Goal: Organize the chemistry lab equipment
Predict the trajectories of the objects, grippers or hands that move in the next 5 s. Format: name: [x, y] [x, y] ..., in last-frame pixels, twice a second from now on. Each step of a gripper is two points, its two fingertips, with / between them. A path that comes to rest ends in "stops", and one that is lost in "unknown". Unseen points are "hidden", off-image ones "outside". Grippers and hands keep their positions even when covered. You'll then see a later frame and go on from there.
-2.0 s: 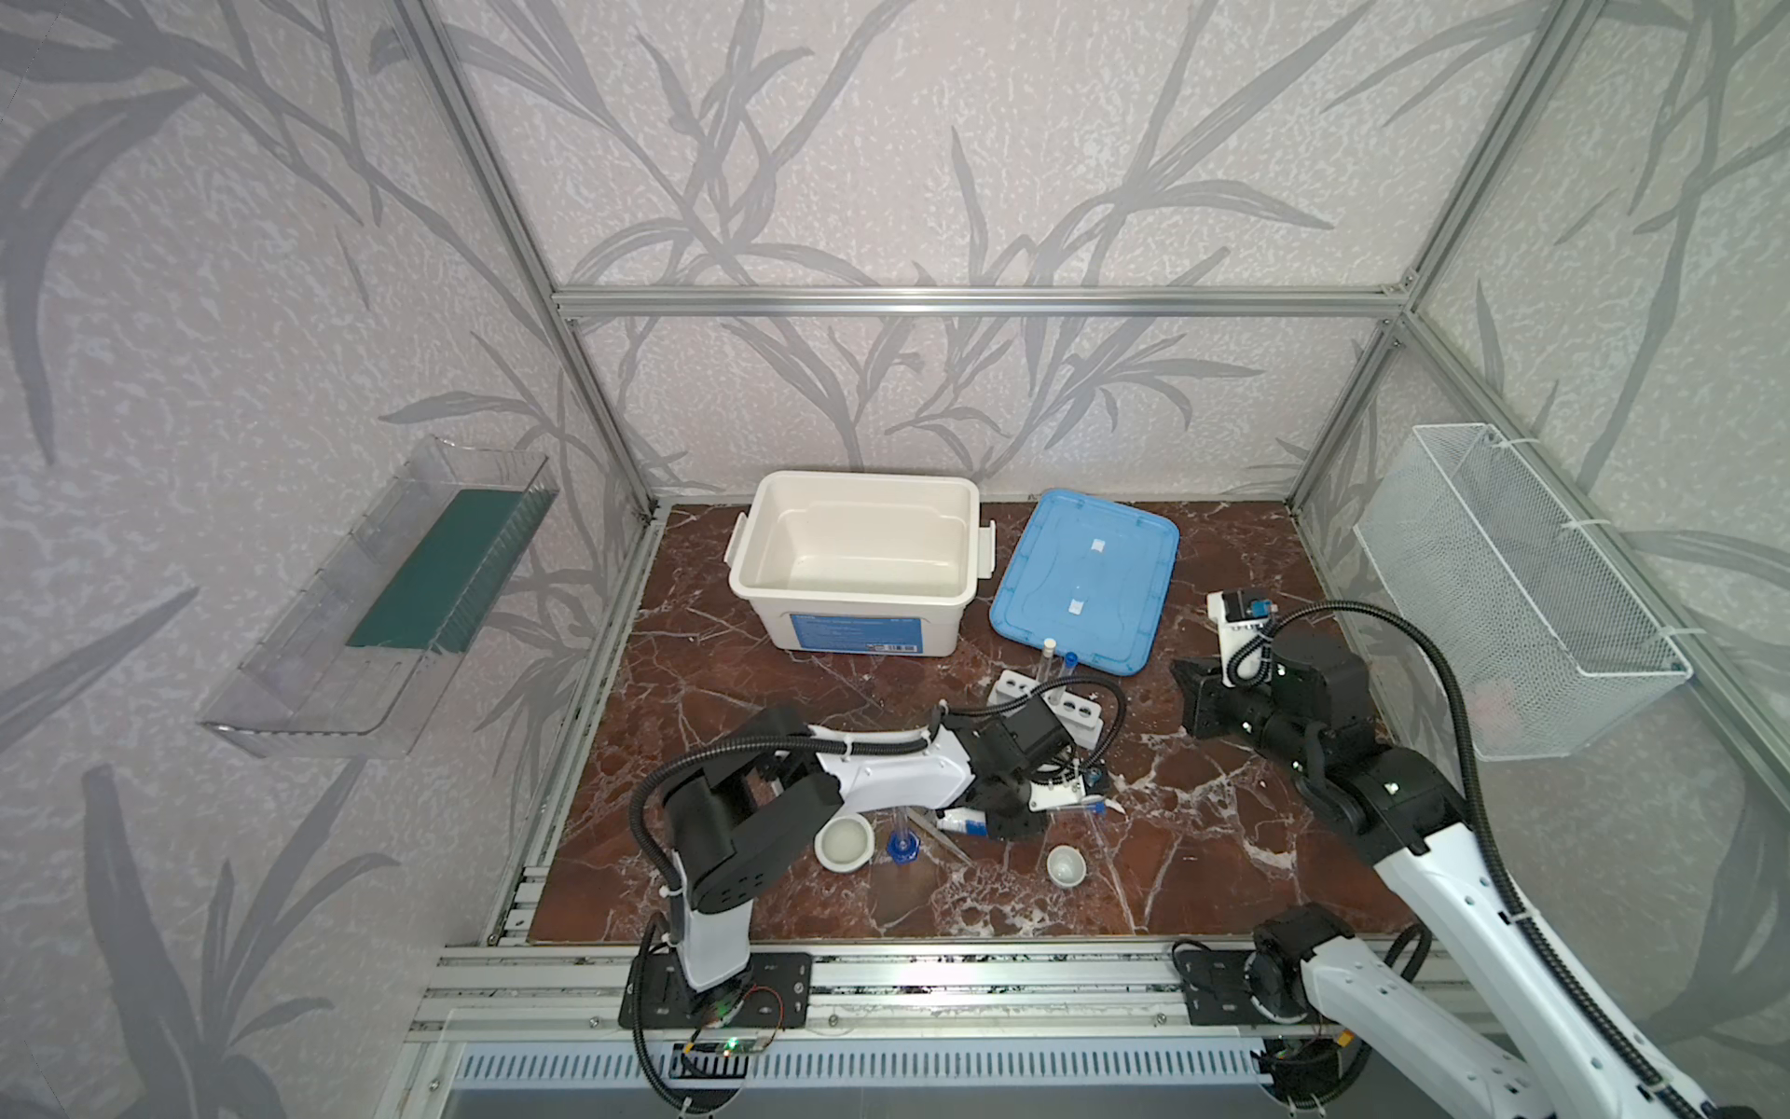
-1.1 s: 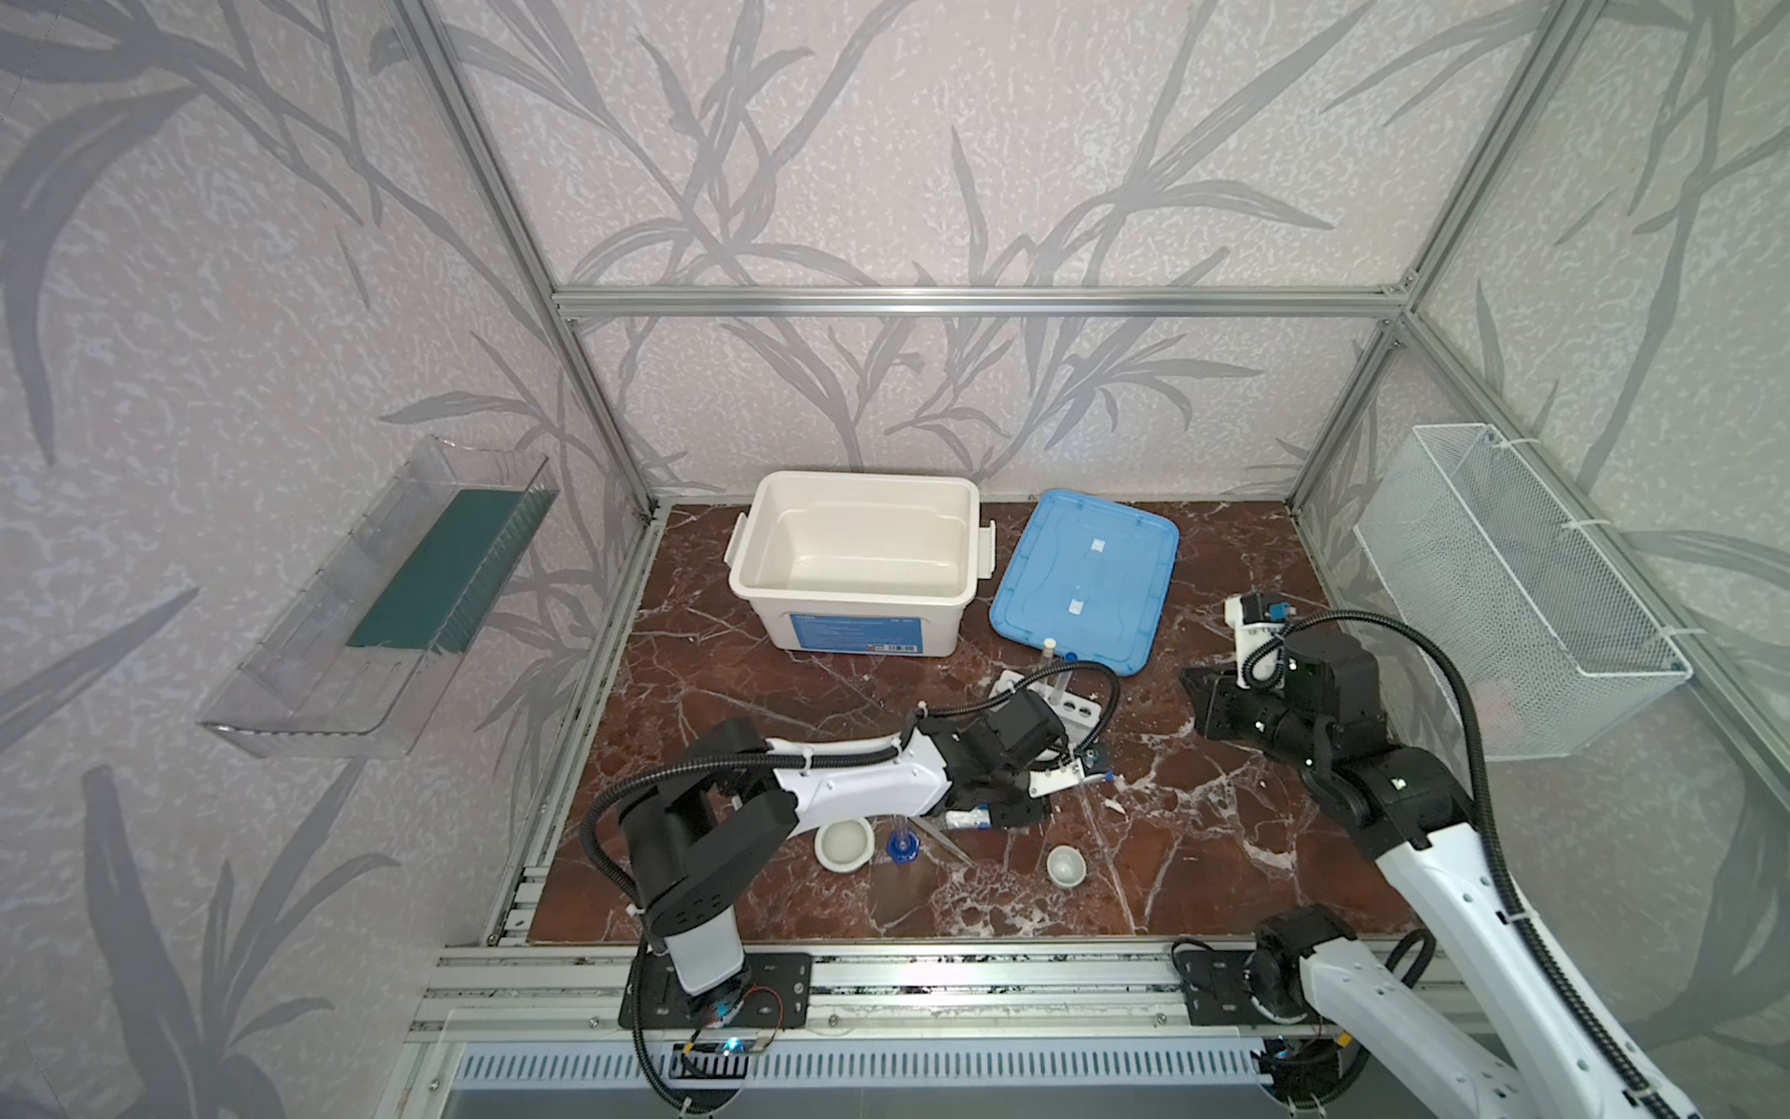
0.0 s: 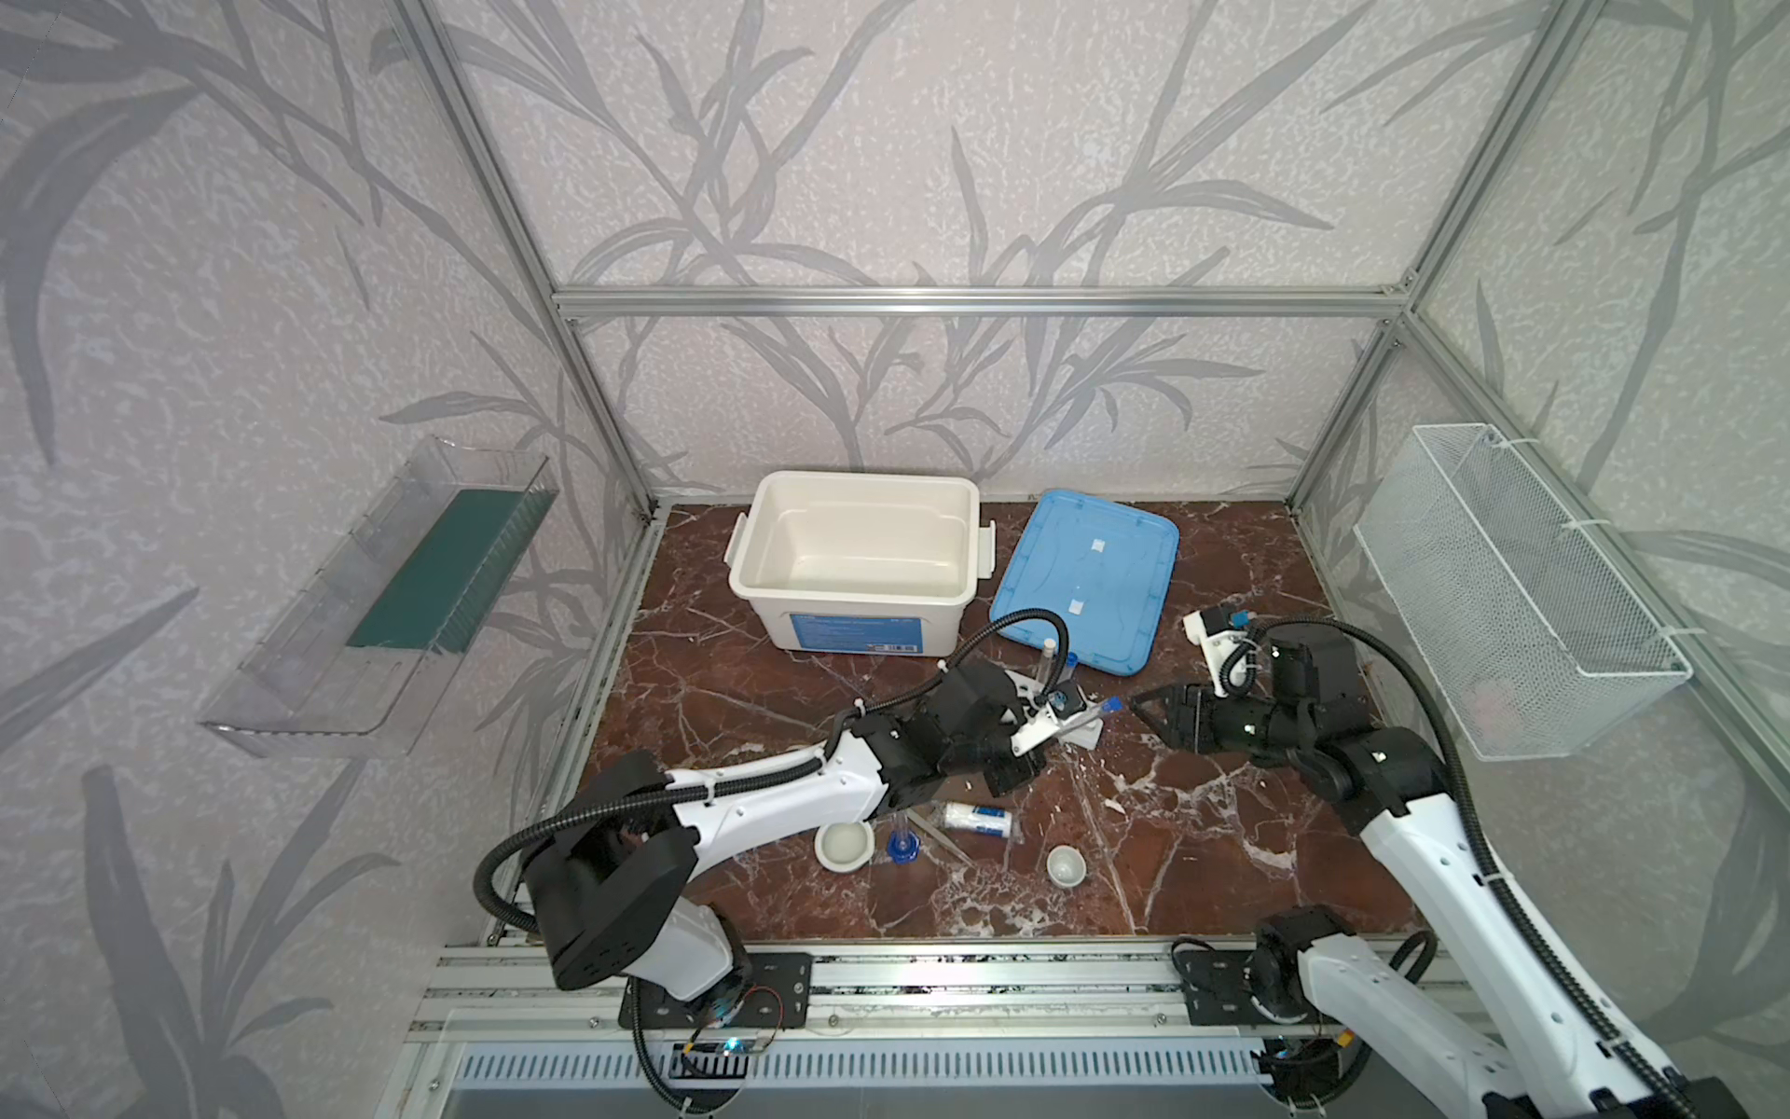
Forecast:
blue-capped test tube: [1080, 722] [1080, 722] [1080, 722] [1080, 722] [1080, 722] [1082, 722] [1113, 699] [1103, 687] [1095, 678] [1083, 677] [1078, 675]
robot's left gripper: [1054, 735]/[1057, 742] [1058, 737]/[1061, 744] [1059, 738]/[1062, 745] [1059, 737]/[1062, 745] [1059, 738]/[1061, 745] [1052, 725]/[1065, 758] [1032, 700]/[1056, 741] [951, 638]/[996, 672] [878, 632]/[939, 660] [858, 637]/[921, 663] [859, 639]/[922, 666]
robot's right gripper: [1131, 702]/[1157, 701] [1117, 707]/[1137, 705] [1105, 705]/[1116, 704] [1104, 702]/[1113, 700] [1102, 703]/[1110, 702] [1102, 703]/[1108, 702] [1131, 678]/[1138, 677] [1126, 646]/[1134, 644] [1102, 643]/[1110, 639] [1087, 643]/[1095, 639] [1082, 639]/[1090, 634]

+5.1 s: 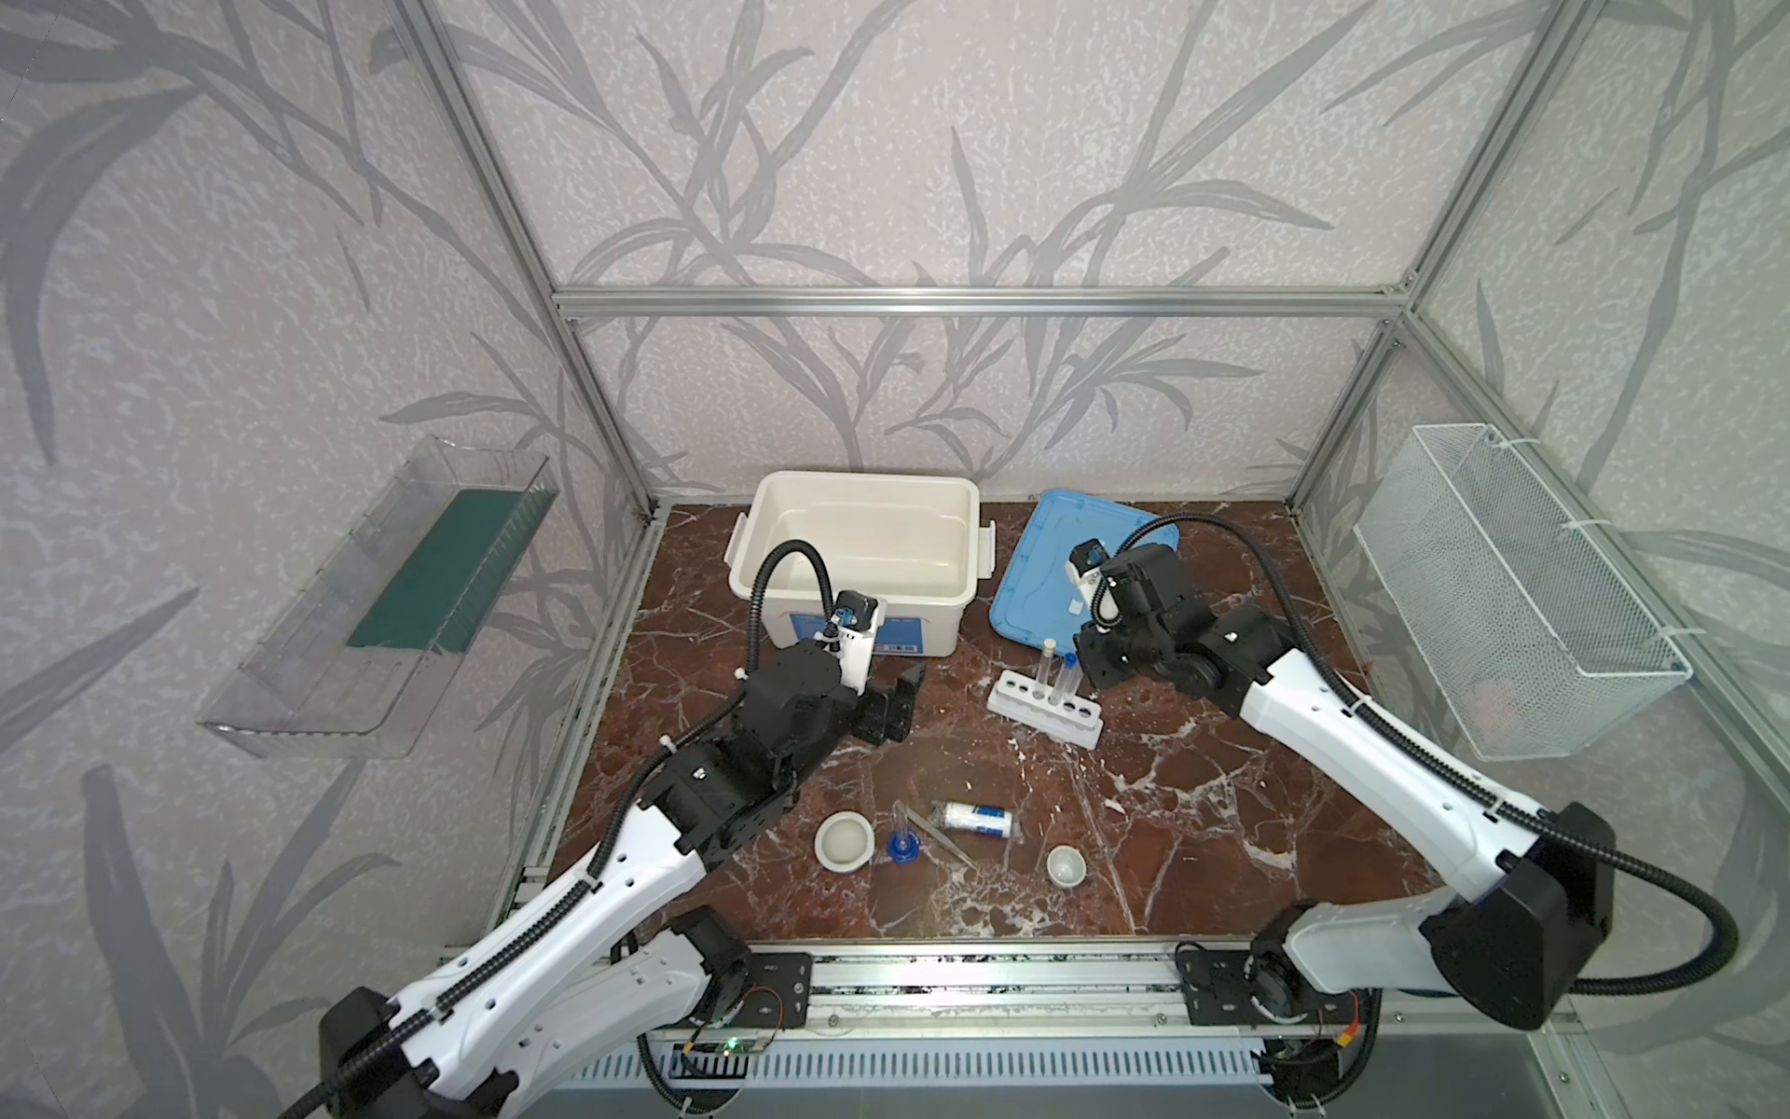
robot's left gripper: [860, 639]/[923, 666] [861, 640]/[924, 666] [860, 638]/[922, 666] [860, 638]/[922, 666] [860, 638]/[923, 667] [861, 638]/[923, 668] [866, 642]/[927, 674] [846, 656]/[906, 695] [857, 726]/[901, 784] [890, 775]/[919, 840] [901, 792]/[920, 838]
robot's right gripper: [1081, 641]/[1089, 637] [1083, 654]/[1091, 650] [1081, 660]/[1089, 656] [1080, 664]/[1088, 660] [1078, 667]/[1086, 664] [1073, 670]/[1089, 662] [1076, 662]/[1100, 651] [1078, 666]/[1110, 645] [1054, 693]/[1083, 670] [1048, 696]/[1074, 675] [1045, 694]/[1069, 675]

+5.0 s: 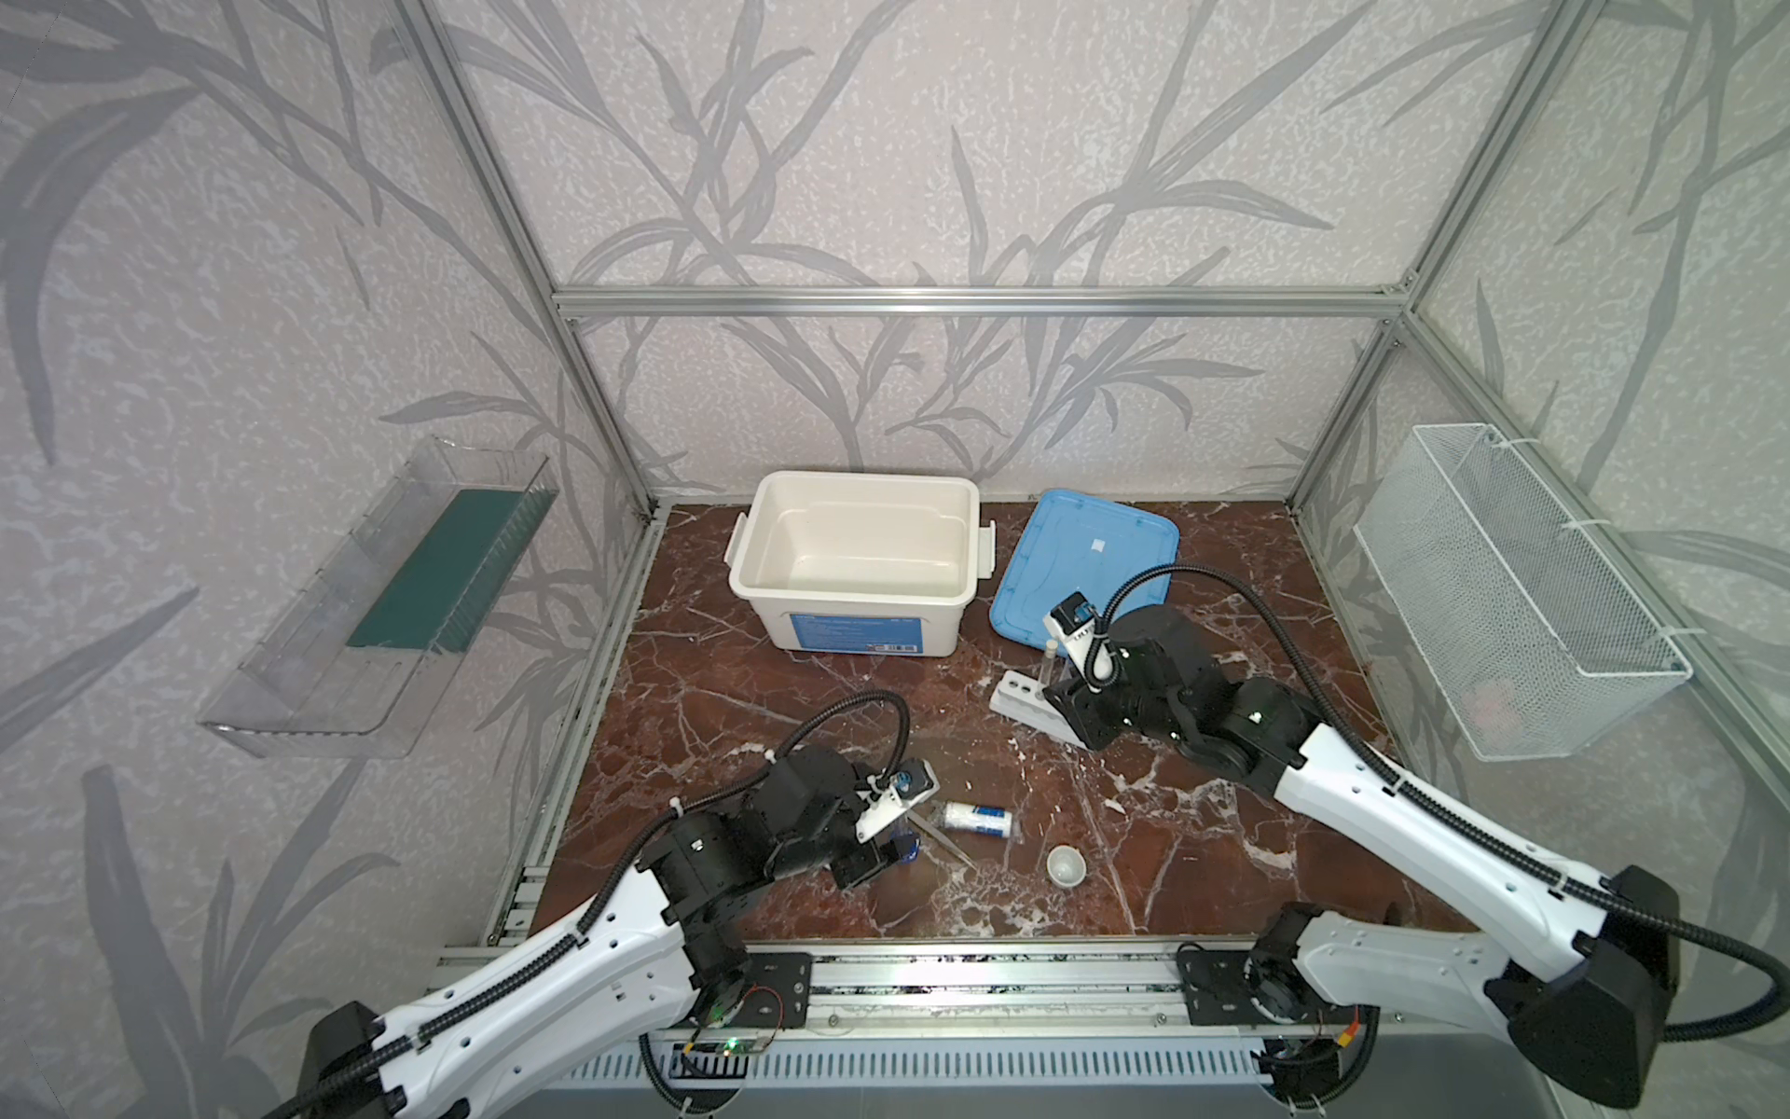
small clear cylinder with blue base: [901, 836] [901, 836] [901, 828] [901, 797] [894, 697] [867, 604] [831, 546] [810, 523] [807, 530] [809, 539] [810, 545]
robot's left gripper: [900, 791]/[920, 840] [906, 804]/[917, 830] [910, 809]/[914, 821] [911, 785]/[916, 794] [897, 677]/[903, 684] [871, 559]/[878, 565] [818, 489]/[825, 492] [803, 492]/[810, 493] [798, 494]/[805, 495] [800, 512]/[807, 512] [804, 526]/[811, 525]
robot's right gripper: [1046, 693]/[1069, 675] [1045, 694]/[1067, 677] [1048, 692]/[1067, 677] [1049, 692]/[1068, 677] [1054, 684]/[1073, 670] [1065, 670]/[1085, 657] [1057, 661]/[1076, 650] stops

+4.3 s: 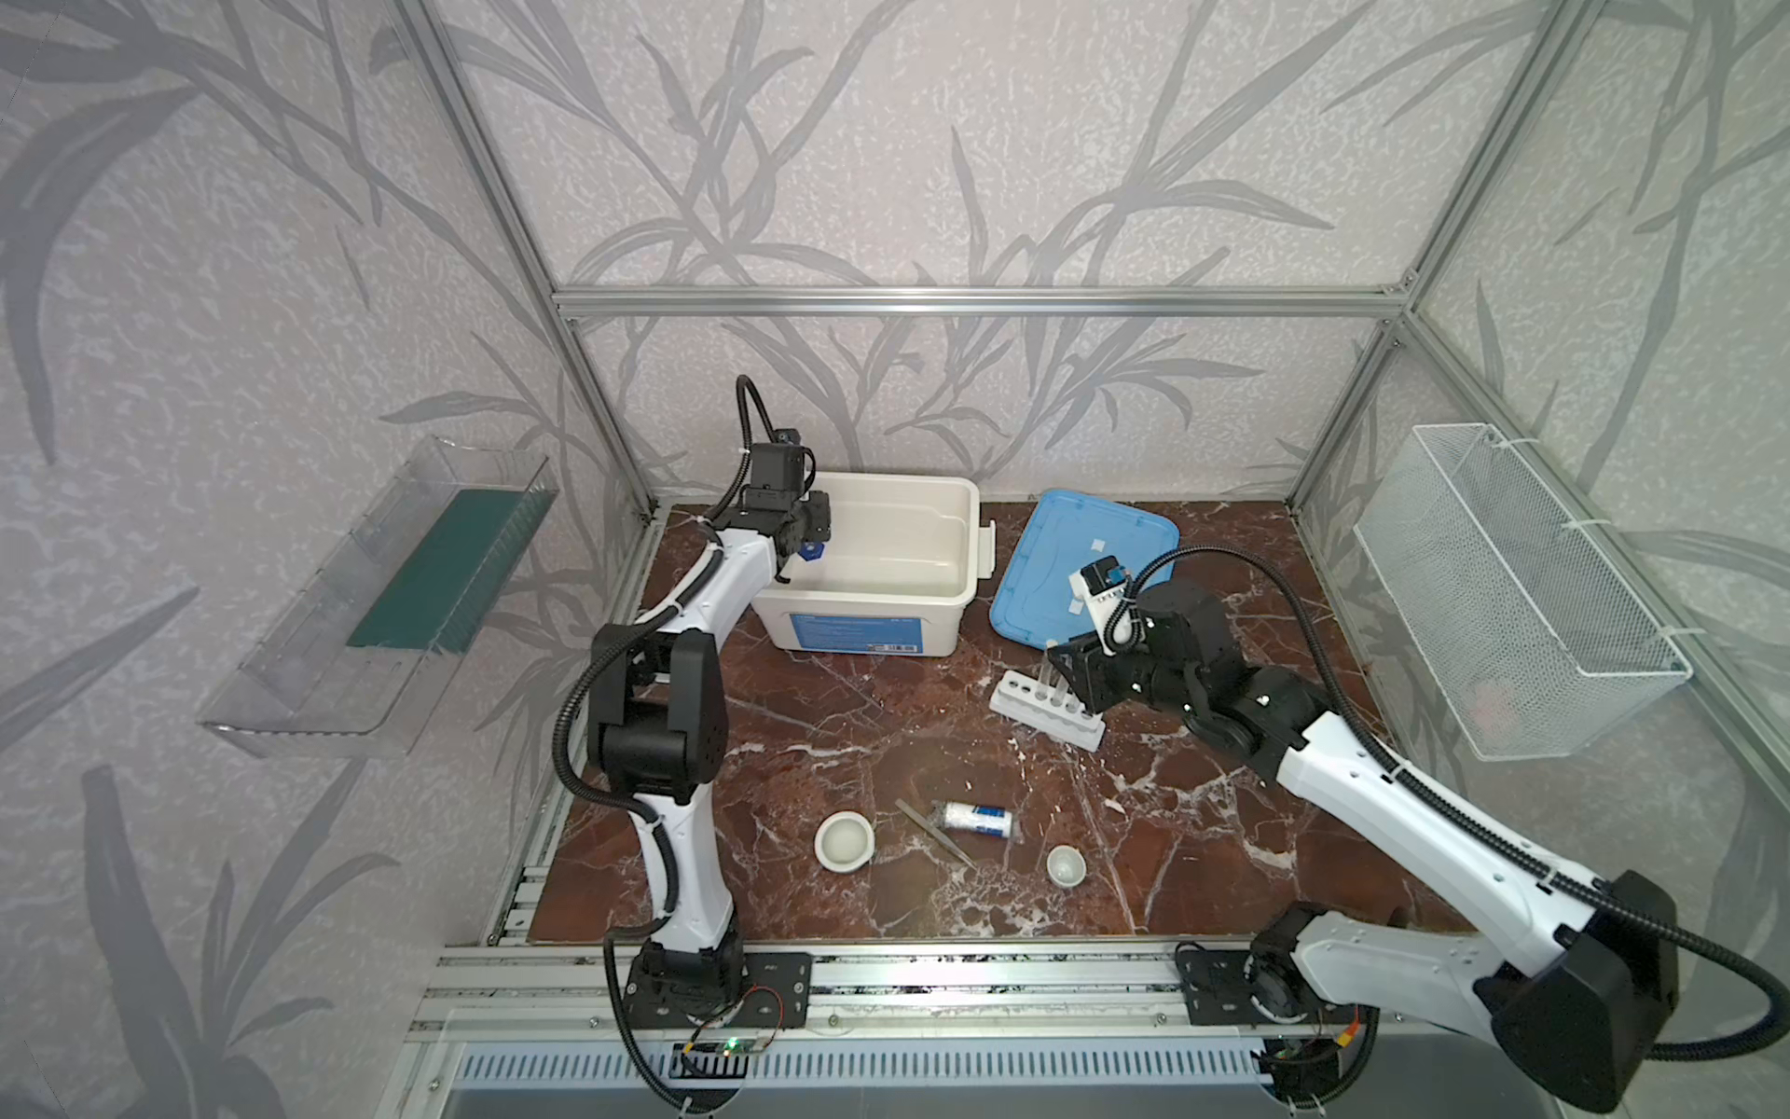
robot's left gripper: [800, 508]/[807, 508] [804, 524]/[810, 523] [805, 524]/[811, 524] [803, 523]/[815, 522] [796, 522]/[824, 522] [798, 483]/[833, 484] [802, 450]/[842, 458] [772, 595]/[814, 606] [722, 668]/[769, 670] [810, 732]/[840, 755] [826, 799]/[842, 827]
robot's right gripper: [1049, 654]/[1068, 645] [1051, 655]/[1070, 646] [1052, 656]/[1070, 647] [1052, 656]/[1070, 647] [1052, 656]/[1070, 647] [1052, 655]/[1071, 646] [1063, 634]/[1085, 623] [1028, 649]/[1053, 629] [897, 789]/[917, 765] [920, 750]/[943, 730] [1000, 689]/[1024, 672]

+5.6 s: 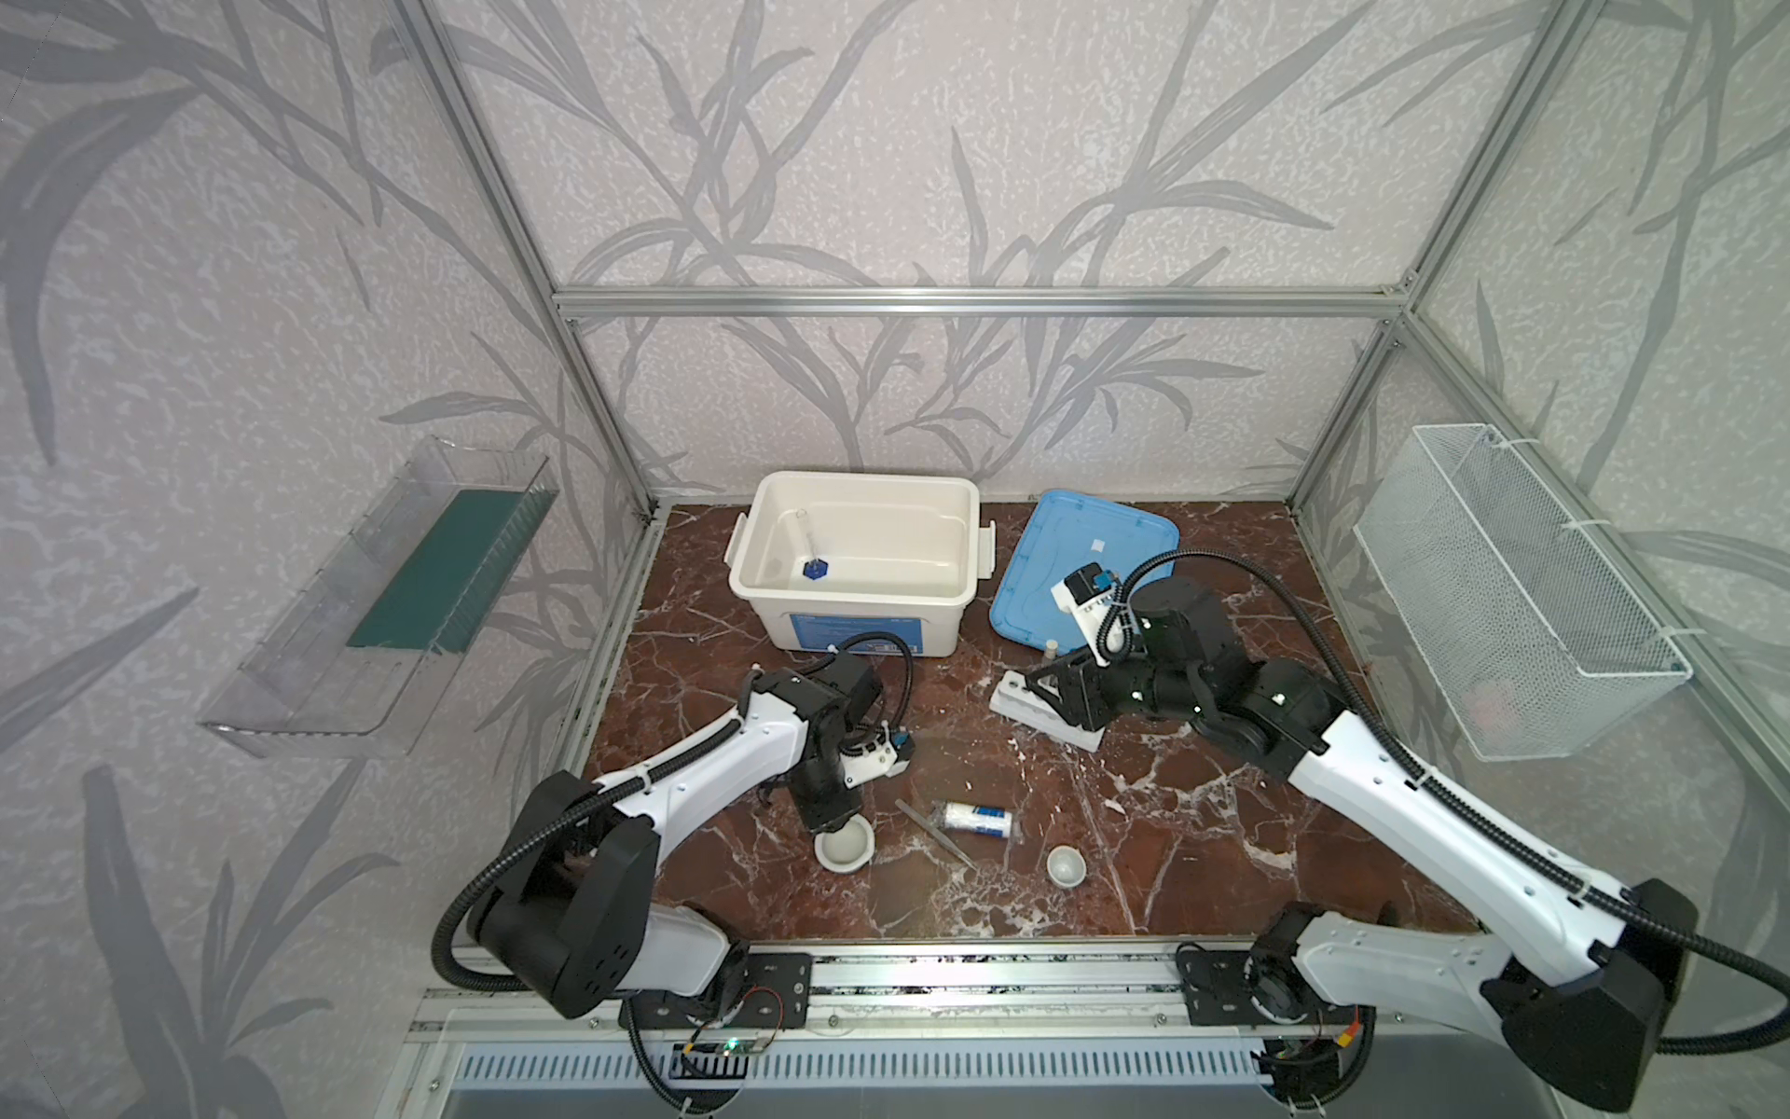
white porcelain dish: [845, 842] [845, 842] [846, 840] [852, 828] [874, 753] [874, 609] [865, 527] [847, 530] [833, 547] [829, 559] [826, 566]
robot's left gripper: [833, 806]/[844, 831] [839, 817]/[844, 828] [845, 820]/[848, 829] [848, 815]/[850, 818] [868, 746]/[870, 749] [862, 593]/[865, 595] [847, 499]/[850, 500] [828, 539]/[831, 539] [822, 554]/[824, 553] stops

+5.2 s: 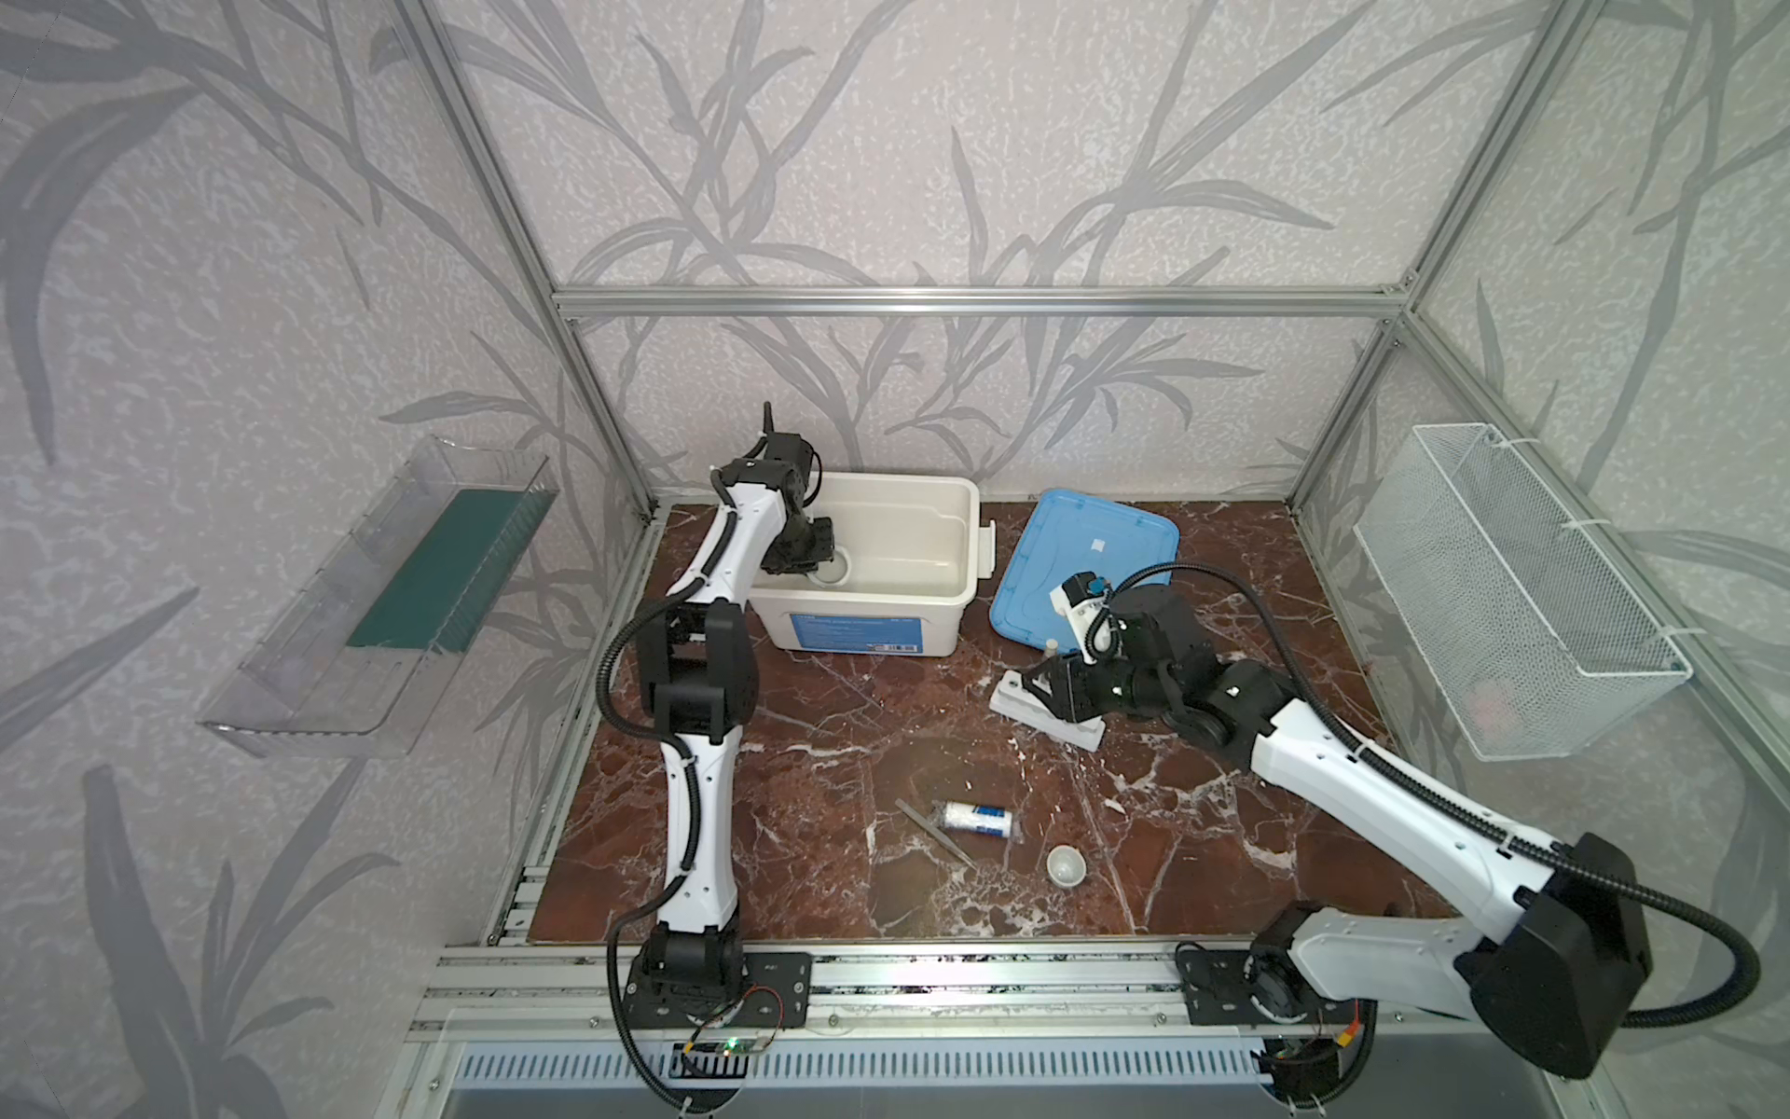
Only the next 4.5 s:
robot's left gripper: [812, 567]/[815, 567] [810, 575]/[812, 575] [812, 577]/[814, 577] [810, 579]/[816, 578] [811, 578]/[822, 578] [810, 570]/[825, 571] [801, 530]/[820, 531] [799, 489]/[821, 491] [803, 573]/[830, 580] [803, 653]/[833, 663]
robot's right gripper: [1024, 680]/[1043, 674] [1024, 684]/[1043, 679] [1023, 684]/[1042, 679] [1021, 685]/[1040, 681] [1021, 685]/[1040, 680] [1020, 686]/[1039, 681] [1019, 686]/[1038, 682] [1018, 677]/[1037, 671] [1011, 718]/[1034, 697] [984, 789]/[1003, 757]

